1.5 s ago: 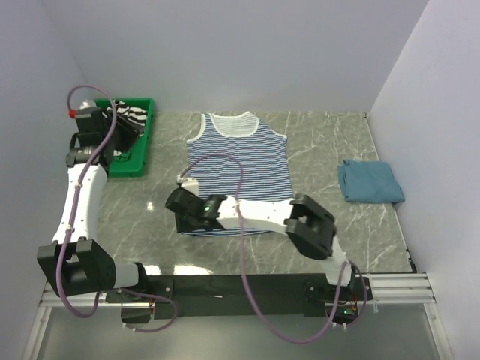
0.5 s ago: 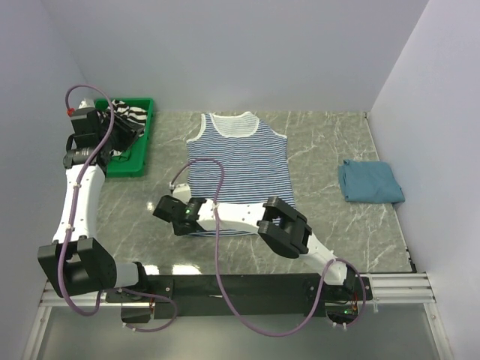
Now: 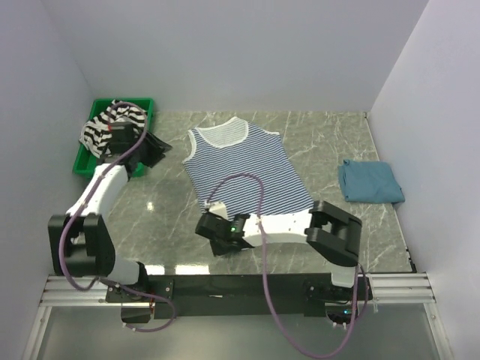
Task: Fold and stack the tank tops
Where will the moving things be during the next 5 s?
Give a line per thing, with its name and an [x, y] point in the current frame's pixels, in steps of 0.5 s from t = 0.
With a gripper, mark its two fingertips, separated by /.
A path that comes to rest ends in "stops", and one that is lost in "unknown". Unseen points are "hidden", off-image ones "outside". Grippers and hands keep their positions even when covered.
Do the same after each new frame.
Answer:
blue and white striped tank top: [247, 181] [250, 183] [252, 185] [243, 189] [223, 196] [229, 195] [229, 195] [230, 195] [229, 195] [223, 196] [221, 195]
robot's left gripper: [164, 155]/[171, 147] [180, 171]/[187, 163] [182, 171]/[188, 166] [181, 167]/[181, 167] [164, 155]/[164, 155] [193, 149]/[193, 149] [202, 152]/[202, 152] [198, 148]/[207, 143] [190, 151]/[191, 151] [186, 143]/[190, 140] [181, 120]/[192, 112]
robot's right gripper: [217, 250]/[217, 250] [223, 253]/[223, 253] [223, 253]/[223, 253] [214, 253]/[214, 253] [186, 249]/[186, 249] [217, 246]/[217, 246] [225, 251]/[225, 251] [230, 243]/[236, 243] [213, 243]/[217, 242] [175, 246]/[180, 244] [208, 181]/[217, 182]

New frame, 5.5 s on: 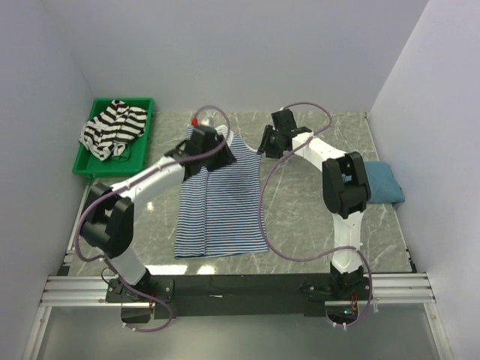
blue and white striped tank top: [221, 195] [221, 195] [221, 195] [226, 200] [231, 200] [234, 199] [241, 196] [236, 197] stops
robot's left gripper: [225, 164]/[235, 160] [245, 209]/[256, 208] [255, 231]/[267, 232] [253, 245]/[263, 247] [254, 263]/[264, 267] [260, 264]/[260, 264] [258, 251]/[258, 251] [222, 244]/[222, 244] [213, 248]/[213, 248] [205, 246]/[213, 243] [230, 231]/[233, 231]
robot's right gripper: [257, 153]/[265, 156] [258, 153]/[264, 156] [261, 155]/[261, 155] [277, 168]/[277, 168] [283, 168]/[283, 168] [288, 167]/[288, 167] [293, 163]/[293, 163] [259, 149]/[259, 149] [249, 155]/[249, 155] [245, 153]/[254, 154] [279, 129]/[289, 135]

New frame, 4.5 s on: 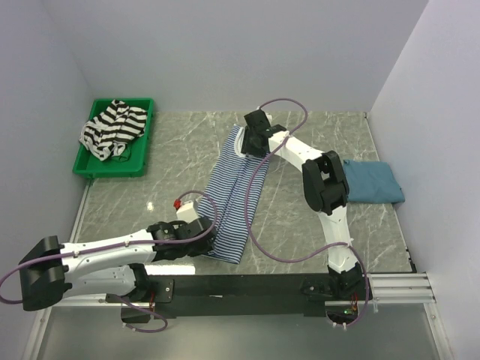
blue and white striped tank top: [233, 197] [233, 197] [233, 197] [233, 198] [234, 201] [235, 203] [234, 203] [233, 204] [232, 202] [238, 190] [247, 180]
robot's left gripper: [205, 246]/[213, 243] [230, 231]/[233, 231] [234, 233]/[236, 233] [235, 234]/[237, 234] [236, 238]/[238, 238] [234, 242]/[236, 242] [229, 238]/[231, 238] [215, 207]/[218, 206] [192, 191]/[196, 189] [196, 192]/[200, 190] [197, 194]/[205, 190]
robot's right gripper: [245, 153]/[254, 154] [279, 129]/[289, 135] [273, 145]/[278, 148] [272, 143]/[276, 145] [280, 145]/[280, 145] [278, 130]/[282, 132] [270, 150]/[275, 153] [241, 171]/[250, 173] [240, 169]/[247, 170] [250, 151]/[259, 151] [263, 139]/[277, 138]

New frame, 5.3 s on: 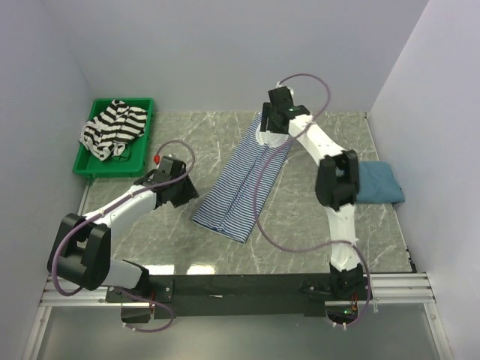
blue and white striped tank top: [247, 180] [247, 180] [247, 180] [247, 180] [247, 180] [247, 193] [249, 192] [251, 180] [252, 175] stops
robot's left gripper: [188, 200]/[198, 195] [181, 223]/[191, 217] [184, 220]/[195, 214] [194, 219]/[202, 215] [201, 223]/[203, 223] [210, 246]/[210, 246] [216, 232]/[216, 232] [225, 190]/[225, 189] [232, 168]/[233, 168] [225, 164]/[236, 160] [216, 189]/[222, 186]
robot's right gripper: [265, 130]/[281, 131] [250, 205]/[266, 208] [243, 233]/[256, 239] [241, 234]/[251, 242] [245, 240]/[246, 240] [259, 260]/[259, 260] [260, 247]/[260, 247] [269, 210]/[269, 210] [272, 186]/[272, 186] [270, 172]/[279, 176] [261, 185]/[269, 188]

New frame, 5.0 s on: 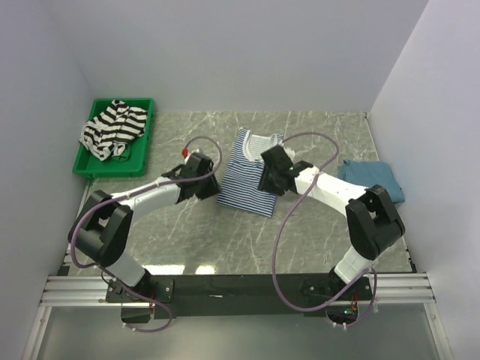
blue and white striped tank top: [252, 173] [252, 173] [252, 173] [252, 173] [249, 180] [244, 197] [244, 198] [243, 180] [243, 175] stops
robot's left gripper: [214, 193]/[221, 190] [208, 208]/[220, 203] [212, 204]/[221, 200] [216, 201]/[222, 198] [219, 203]/[219, 203] [215, 230]/[215, 230] [214, 211]/[214, 211] [222, 157]/[222, 157] [215, 144]/[222, 137] [229, 170]/[230, 169] [231, 187]/[232, 187]
robot's right gripper: [261, 188]/[269, 191] [266, 210]/[275, 213] [265, 215]/[273, 219] [264, 212]/[270, 217] [271, 214]/[271, 214] [260, 249]/[260, 249] [266, 226]/[266, 226] [275, 179]/[275, 179] [276, 158]/[288, 165] [260, 184]/[275, 191] [249, 187]/[260, 194]

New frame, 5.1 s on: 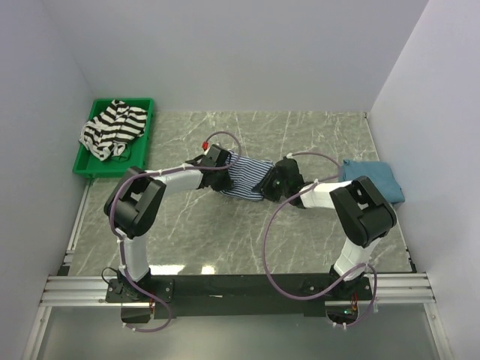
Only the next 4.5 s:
blue and white striped tank top: [246, 177] [255, 178] [304, 176] [336, 173] [355, 170] [360, 171] stops
robot's left gripper: [231, 187]/[232, 187] [229, 173]/[235, 171] [212, 200]/[218, 199] [211, 206]/[217, 206] [209, 204]/[215, 204] [209, 204]/[215, 204] [208, 203]/[215, 203] [194, 182]/[203, 179] [122, 139]/[131, 125] [115, 136]/[124, 126]
robot's right gripper: [253, 190]/[257, 193] [275, 188]/[275, 188] [325, 181]/[325, 181] [355, 170]/[355, 170] [377, 169]/[377, 169] [386, 173]/[388, 174] [379, 168]/[396, 176] [301, 164]/[320, 171] [253, 188]/[271, 189] [240, 193]/[257, 193]

